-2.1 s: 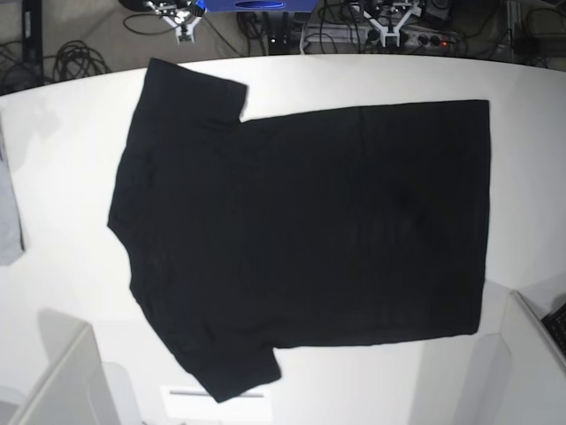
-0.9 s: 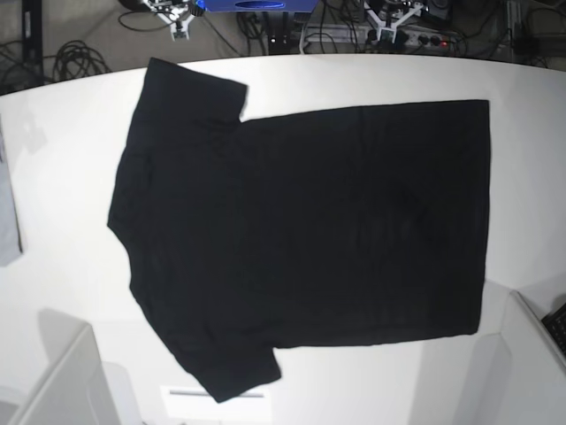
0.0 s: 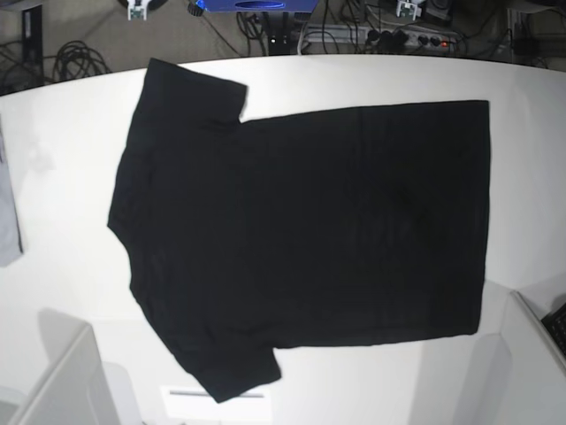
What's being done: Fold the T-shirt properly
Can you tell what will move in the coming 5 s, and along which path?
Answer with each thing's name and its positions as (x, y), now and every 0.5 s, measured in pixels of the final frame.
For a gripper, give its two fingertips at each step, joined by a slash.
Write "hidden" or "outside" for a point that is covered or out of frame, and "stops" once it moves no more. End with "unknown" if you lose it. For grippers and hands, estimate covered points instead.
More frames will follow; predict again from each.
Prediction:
robot's left gripper: (400, 7)/(400, 7) (402, 30)/(402, 30) (396, 58)/(396, 58) (412, 78)/(411, 78) (473, 96)/(449, 95) (473, 94)/(453, 97) (503, 106)/(488, 110) (504, 100)/(491, 105) (499, 95)/(487, 102) (497, 112)/(486, 119) (482, 119)/(472, 126)
robot's right gripper: outside (121, 6)/(121, 6) (81, 68)/(81, 68) (136, 114)/(123, 111) (124, 131)/(102, 121) (146, 130)/(125, 121) (152, 122)/(147, 120) stops

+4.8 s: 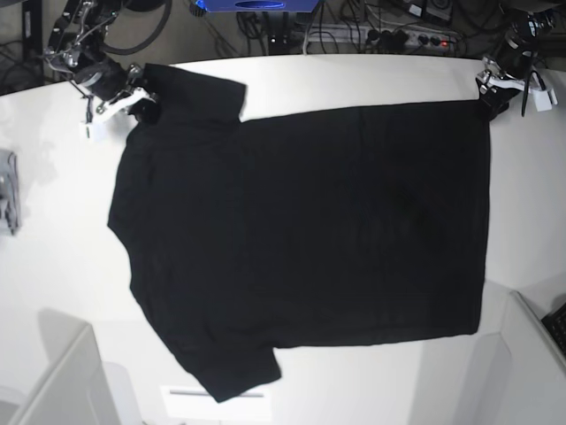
black T-shirt: (297, 227) (297, 227) (296, 218) (293, 208) (291, 206) (291, 212) (292, 220) (294, 230) (294, 239) (295, 244) (295, 248)
robot's left gripper: (492, 115)/(482, 123) (479, 121)/(471, 127) (477, 114)/(476, 115) (479, 108)/(478, 108) (478, 110)/(477, 110) (471, 134)/(471, 134) (476, 153)/(475, 153) (481, 165)/(480, 165) (485, 177)/(485, 177) (488, 183)/(487, 184) (494, 194)/(493, 195)
robot's right gripper: (150, 122)/(149, 122) (150, 122)/(149, 122) (149, 120)/(149, 120) (144, 90)/(144, 90) (142, 115)/(142, 115) (144, 154)/(143, 154) (146, 183)/(146, 183) (154, 205)/(154, 205) (154, 227)/(154, 227) (169, 237)/(169, 237) (167, 247)/(167, 247)

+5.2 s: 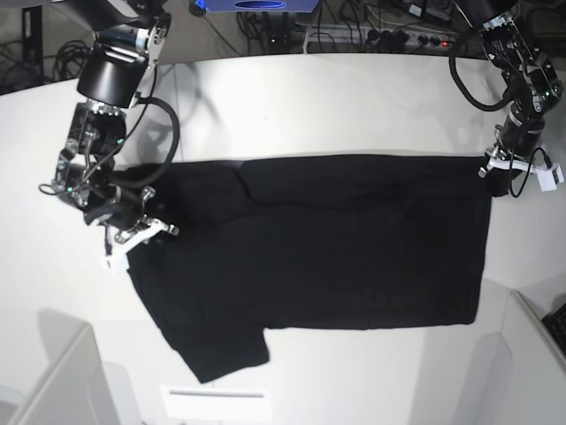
black T-shirt: (295, 249) (295, 248) (295, 248) (295, 248) (295, 248) (295, 248) (295, 248) (294, 247) (293, 239) (295, 210) (296, 189)
robot's left gripper: (494, 196)/(494, 197) (496, 196)/(494, 197) (549, 199)/(528, 216) (511, 143)/(491, 157) (501, 161)/(485, 178) (497, 166)/(488, 177) (493, 169)/(486, 179) (489, 172)/(488, 173) (487, 161)/(485, 161) (490, 135)/(489, 135) (489, 108)/(488, 108)
robot's right gripper: (172, 246)/(172, 246) (172, 248)/(169, 247) (123, 247)/(110, 238) (115, 182)/(104, 169) (127, 166)/(117, 152) (130, 187)/(119, 168) (130, 193)/(123, 176) (128, 185)/(125, 179) (118, 173)/(117, 172) (112, 148)/(111, 147) (114, 116)/(113, 116)

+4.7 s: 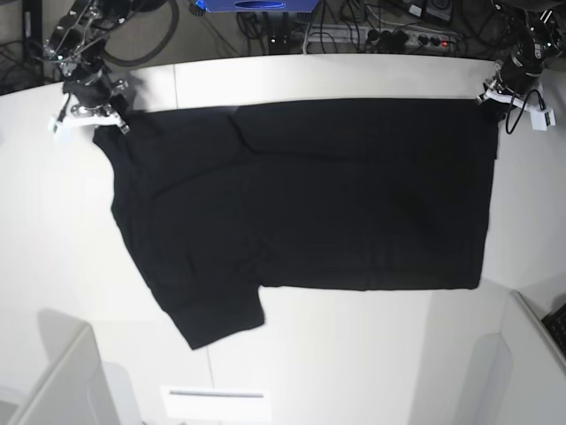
black T-shirt: (295, 200) (296, 182) (297, 170) stops
robot's left gripper: (489, 124)/(488, 124) (488, 97)/(487, 98) (488, 92)/(487, 93) (506, 88)/(493, 94) (553, 83)/(533, 96) (550, 146)/(550, 146) (546, 151)/(545, 151) (549, 146)/(549, 146) (549, 147)/(548, 147) outside/(544, 177) (525, 232)/(494, 240)
robot's right gripper: (112, 135)/(112, 135) (115, 109)/(114, 108) (117, 92)/(116, 91) (121, 99)/(111, 86) (81, 95)/(70, 76) (113, 200)/(97, 186) (133, 279)/(117, 266) (152, 293)/(133, 281) (170, 288)/(150, 280) (165, 281)/(164, 280) (166, 281)/(165, 280)

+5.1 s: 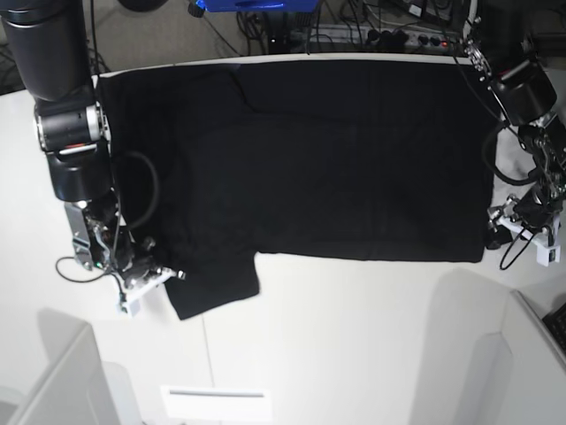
black T-shirt: (296, 168) (296, 168) (296, 168) (296, 168) (296, 170) (295, 167) (293, 159) (292, 150) (293, 141) (295, 136) (297, 132)
robot's left gripper: (520, 241)/(490, 250) (490, 262)/(461, 270) (484, 266)/(454, 275) (470, 264)/(469, 264) (474, 265)/(473, 266) (487, 259)/(486, 259) (476, 230)/(475, 230) (481, 207)/(479, 207) (491, 195)/(490, 195) (491, 187)/(489, 187) (487, 176)/(486, 176)
robot's right gripper: (166, 281)/(165, 281) (165, 281)/(164, 281) (165, 281)/(165, 281) (166, 281)/(165, 280) (166, 300)/(166, 300) (161, 284)/(160, 284) (155, 267)/(154, 267) (146, 259)/(146, 259) (132, 238)/(131, 237) (125, 214)/(124, 214) (131, 195)/(130, 195)

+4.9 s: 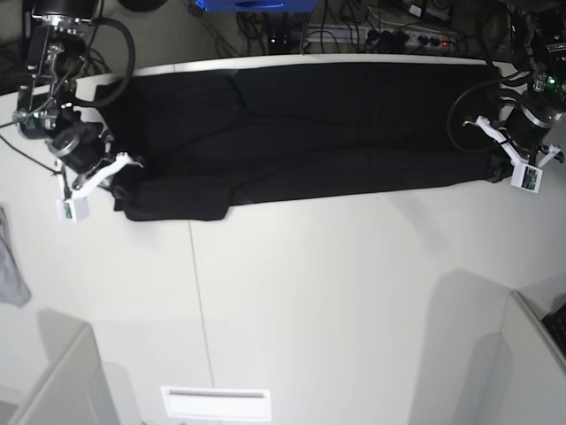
black T-shirt: (296, 134) (298, 127) (299, 125) (299, 123) (301, 120) (302, 119) (302, 119) (302, 135) (302, 156) (302, 165) (302, 165)
robot's left gripper: (488, 180)/(486, 180) (502, 166)/(500, 166) (499, 147)/(498, 146) (498, 134)/(497, 133) (499, 123)/(498, 122) (514, 126)/(486, 116) (499, 136)/(499, 136) (480, 129)/(480, 129) (478, 166)/(478, 166) (539, 173)/(538, 173) (538, 134)/(503, 141)
robot's right gripper: (129, 202)/(128, 202) (120, 179)/(119, 179) (123, 162)/(123, 162) (125, 148)/(124, 148) (127, 140)/(126, 140) (133, 136)/(118, 132) (133, 150)/(133, 150) (149, 141)/(149, 141) (140, 187)/(140, 187) (157, 205)/(157, 205) (160, 194)/(160, 194)

